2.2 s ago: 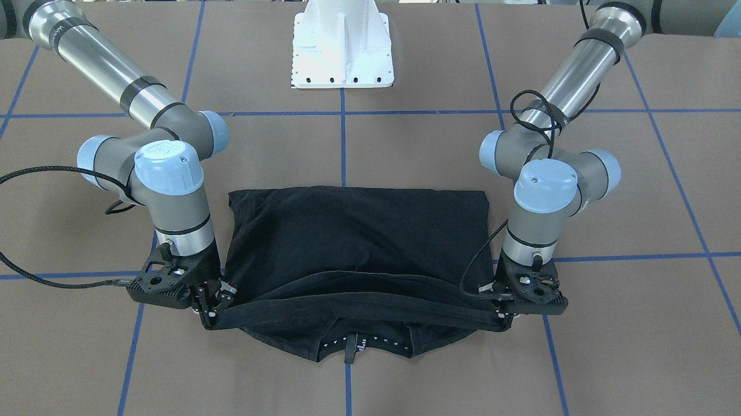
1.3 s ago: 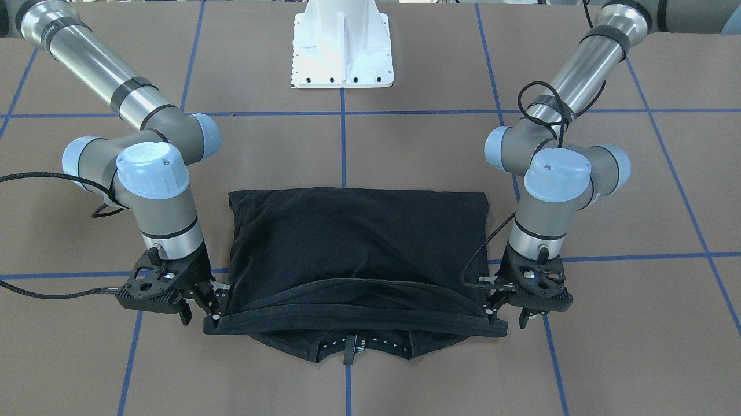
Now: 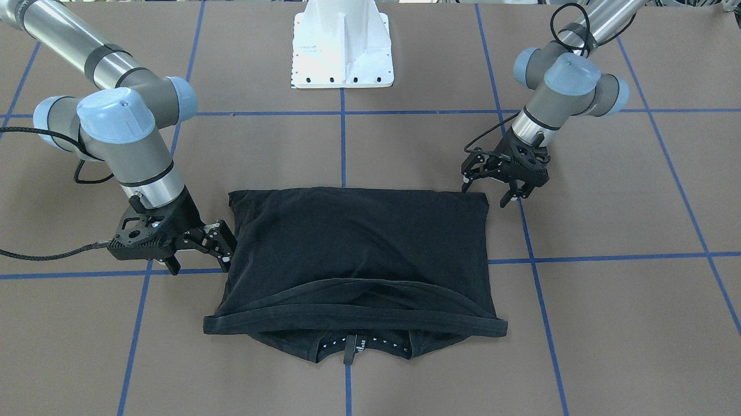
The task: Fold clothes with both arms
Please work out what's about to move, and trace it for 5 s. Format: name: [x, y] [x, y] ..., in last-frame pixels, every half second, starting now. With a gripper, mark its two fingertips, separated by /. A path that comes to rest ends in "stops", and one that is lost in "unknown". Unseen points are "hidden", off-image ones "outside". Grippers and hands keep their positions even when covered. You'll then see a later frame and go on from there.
black T-shirt: [358, 266] [358, 266] [358, 266] [363, 270] [389, 291] [398, 300] [403, 306] [407, 312] stops
robot's left gripper: [500, 207]/[465, 193] [484, 200]/[456, 189] [478, 200]/[458, 192] [474, 202]/[473, 202] [525, 268]/[523, 268] [550, 355]/[549, 354] [573, 362]/[549, 353] [602, 335]/[555, 315] stops
robot's right gripper: [227, 270]/[181, 272] [227, 269]/[181, 271] [227, 268]/[181, 271] [229, 267]/[184, 270] [231, 266]/[185, 269] [233, 265]/[187, 268] [243, 264]/[198, 267] [282, 278]/[239, 276] [305, 280]/[266, 278] [309, 280]/[273, 277] [312, 276]/[279, 274]

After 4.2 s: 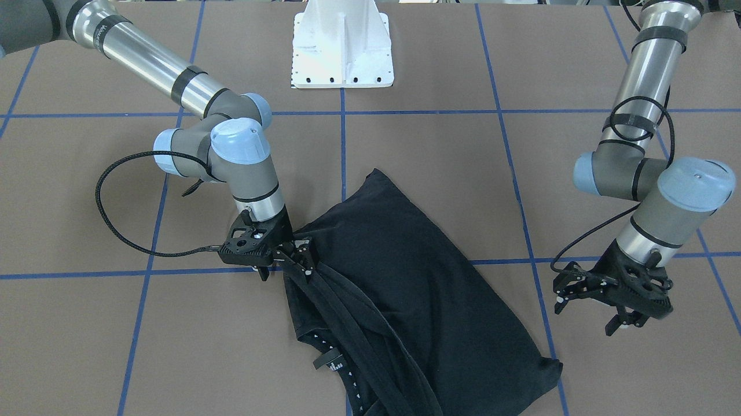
black T-shirt: [409, 313] [409, 313] [409, 313] [409, 313] [391, 298] [372, 281] [361, 262] [358, 253] stops
robot's right gripper: [307, 281]/[269, 279] [311, 278]/[276, 276] [312, 275]/[282, 274] [304, 273]/[296, 273] [295, 259]/[292, 259] [289, 209]/[286, 209] [298, 164]/[295, 165] [299, 157]/[293, 158] [306, 166]/[267, 170] [339, 210]/[296, 210] [336, 225]/[307, 226]

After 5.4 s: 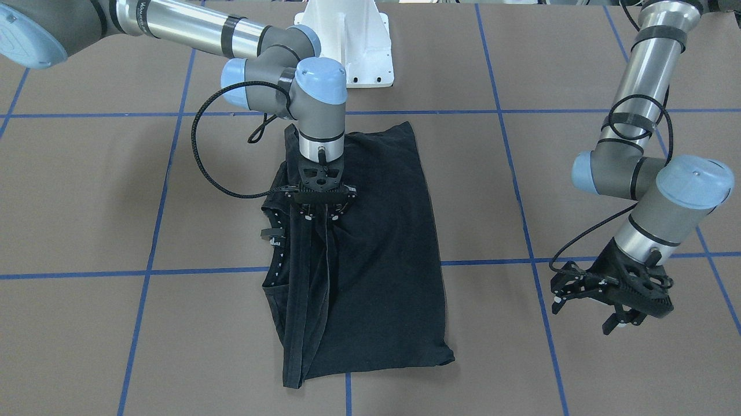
robot's right gripper: [330, 227]/[315, 227] [325, 226]/[323, 226] [303, 226]/[303, 226] [263, 222]/[263, 222] [277, 219]/[273, 219] [312, 194]/[282, 192] [324, 165]/[284, 159] [320, 162]/[285, 156] [303, 164]/[297, 162] [279, 164]/[279, 164] [259, 165]/[258, 165]

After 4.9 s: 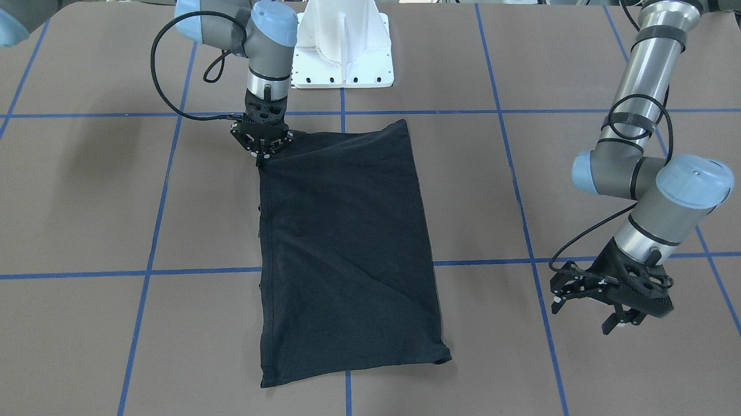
robot's left gripper: [601, 331]/[554, 311] [588, 322]/[542, 304] [530, 243]/[489, 229] [457, 164]/[422, 153] [424, 136]/[394, 130] [419, 127]/[390, 124] [412, 126]/[388, 123] [407, 126]/[388, 124] [404, 128]/[385, 126] [400, 129]/[388, 128] [393, 128]/[393, 128]
robot's right gripper: [260, 165]/[260, 165] [278, 163]/[252, 161] [290, 155]/[248, 156] [276, 152]/[235, 155] stops

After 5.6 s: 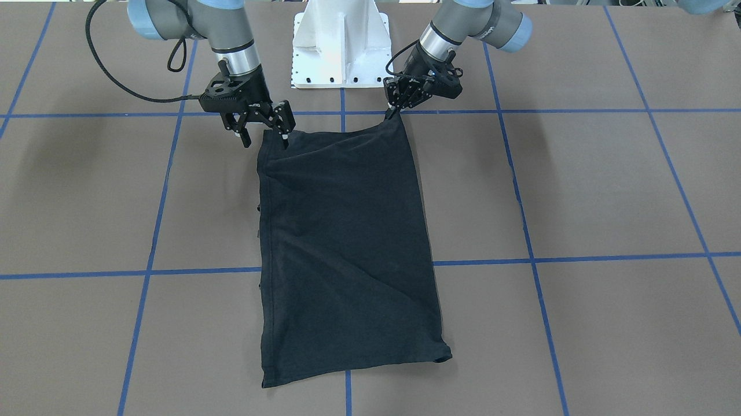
black T-shirt: [347, 251] [347, 251] [347, 251] [347, 251] [347, 251] [347, 251] [348, 249] [348, 240] [349, 230] stops
robot's left gripper: [389, 118]/[388, 118] [388, 115]/[387, 115] [388, 116]/[387, 115] [388, 116]/[387, 116] [388, 115]/[387, 115] [388, 115]/[387, 115] [387, 115]/[386, 115] [386, 114]/[385, 113] [386, 97]/[385, 97] [385, 88]/[384, 88] [393, 105]/[392, 105]
robot's right gripper: [285, 148]/[251, 146] [299, 142]/[269, 140] [301, 144]/[276, 139] [305, 152]/[282, 146] [302, 153]/[284, 149] [294, 152]/[294, 152] [294, 147]/[294, 147] [290, 141]/[290, 141] [292, 122]/[292, 122] [295, 93]/[295, 93] [298, 110]/[298, 110]

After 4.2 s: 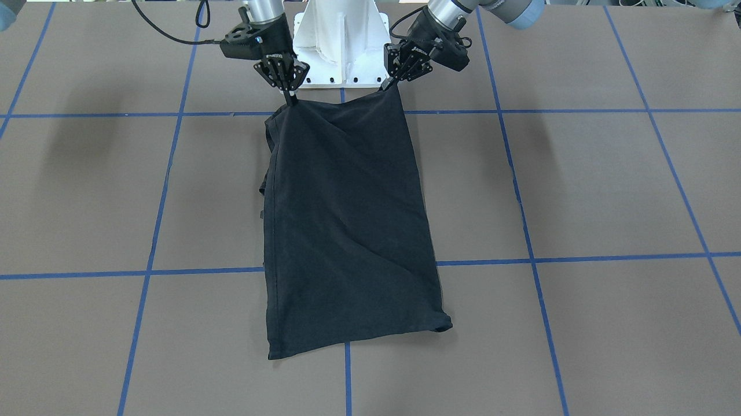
black T-shirt: [350, 226] [349, 228] [349, 230] [350, 250] [352, 269] [354, 277] [356, 284] stops
robot's left gripper: [385, 91]/[384, 91] [388, 92]/[387, 91] [395, 116]/[394, 116] [410, 165]/[409, 165] [431, 233]/[430, 233] [435, 287]/[434, 287] [437, 327]/[436, 327] [437, 341]/[436, 341] [493, 322]/[454, 316] [522, 293]/[476, 281] [523, 290]/[477, 277]
robot's right gripper: [294, 106]/[294, 106] [296, 94]/[296, 94] [297, 124]/[297, 124] [294, 160]/[294, 160] [301, 215]/[301, 215] [315, 281]/[315, 281] [311, 300]/[311, 300] [297, 315]/[296, 315] [285, 333]/[253, 326] [333, 294]/[285, 288] [346, 268]/[302, 264]

